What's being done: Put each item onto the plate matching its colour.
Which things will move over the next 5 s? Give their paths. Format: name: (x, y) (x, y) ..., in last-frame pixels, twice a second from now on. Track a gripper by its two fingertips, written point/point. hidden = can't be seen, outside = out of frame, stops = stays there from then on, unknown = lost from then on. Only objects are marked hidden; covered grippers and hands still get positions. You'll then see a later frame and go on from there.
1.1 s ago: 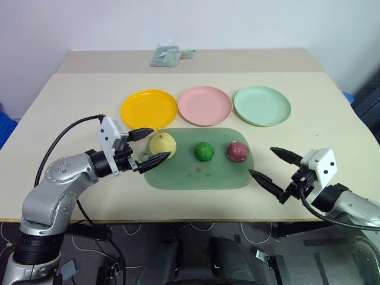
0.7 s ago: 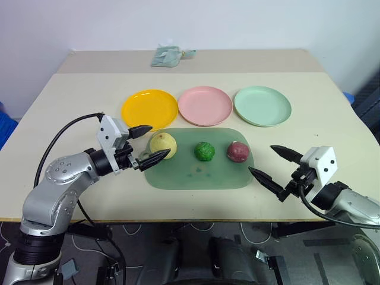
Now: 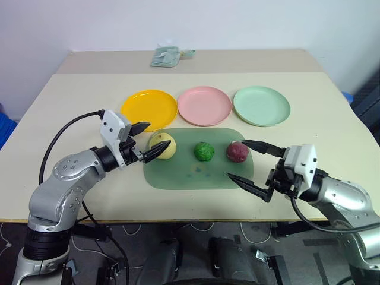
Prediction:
yellow pear: (163, 145) (163, 145) (163, 144) (141, 101) (147, 93) hidden (139, 98) stops
bumpy green fruit: (204, 151) (204, 151) (204, 151) (204, 151) (204, 151) (204, 151) (204, 151) (202, 151) (214, 143) (242, 127) (270, 110)
yellow plate: (150, 110) (150, 110) (150, 110) (153, 100) (149, 100) (146, 100) stops
left gripper: (150, 123)/(171, 141) (151, 133)/(170, 148) (154, 136)/(168, 146) (132, 99)/(147, 100) (140, 90)/(157, 92) (148, 91)/(174, 100) (163, 120)/(175, 141) (161, 133)/(170, 157) (159, 136)/(169, 161) (159, 134)/(171, 160) (160, 133)/(172, 158)
right gripper: (241, 141)/(226, 173) (225, 142)/(213, 173) (238, 145)/(224, 176) (241, 137)/(226, 167) (243, 132)/(225, 161) (239, 127)/(220, 152) (218, 134)/(202, 156) (209, 140)/(198, 156) (215, 130)/(206, 145) (241, 105)/(226, 121) (267, 79)/(246, 97)

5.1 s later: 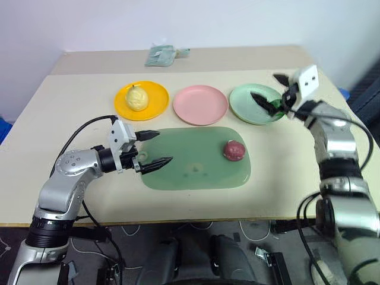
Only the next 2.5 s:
dark red round fruit: (235, 150) (235, 150) (235, 148) (226, 136) (204, 116) (182, 97)
left gripper: (160, 132)/(173, 158) (163, 129)/(175, 154) (162, 131)/(173, 157) (158, 131)/(171, 156) (151, 127)/(167, 150) (144, 123)/(163, 143)
right gripper: (273, 74)/(250, 92) (252, 130)/(235, 147) (239, 138)/(225, 152) (238, 131)/(225, 144) (236, 118)/(221, 135) (234, 106)/(218, 126)

